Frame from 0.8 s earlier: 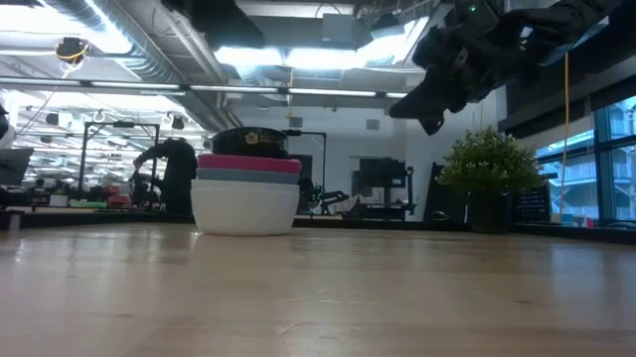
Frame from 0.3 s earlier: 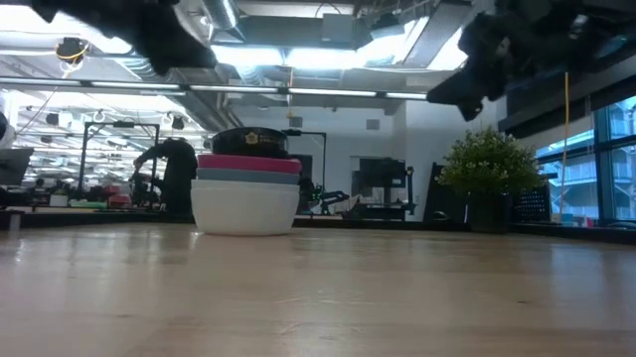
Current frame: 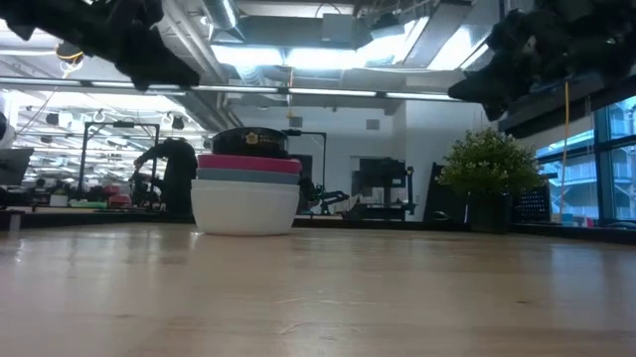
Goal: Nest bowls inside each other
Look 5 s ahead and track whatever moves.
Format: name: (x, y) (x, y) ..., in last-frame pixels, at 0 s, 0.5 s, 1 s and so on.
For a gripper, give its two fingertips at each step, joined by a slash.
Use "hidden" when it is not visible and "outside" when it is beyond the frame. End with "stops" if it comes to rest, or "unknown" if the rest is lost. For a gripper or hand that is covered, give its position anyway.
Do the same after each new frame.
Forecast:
robot's left gripper: (200, 80)/(200, 77) (188, 102)/(189, 99) (185, 121)/(186, 118) (181, 127)/(182, 124) (179, 127)/(181, 124) (172, 141)/(174, 139) stops
robot's right gripper: (447, 93)/(447, 94) (464, 106)/(463, 108) (472, 108)/(471, 110) (472, 113)/(471, 114) (473, 114)/(472, 115) (477, 131)/(477, 132) stops

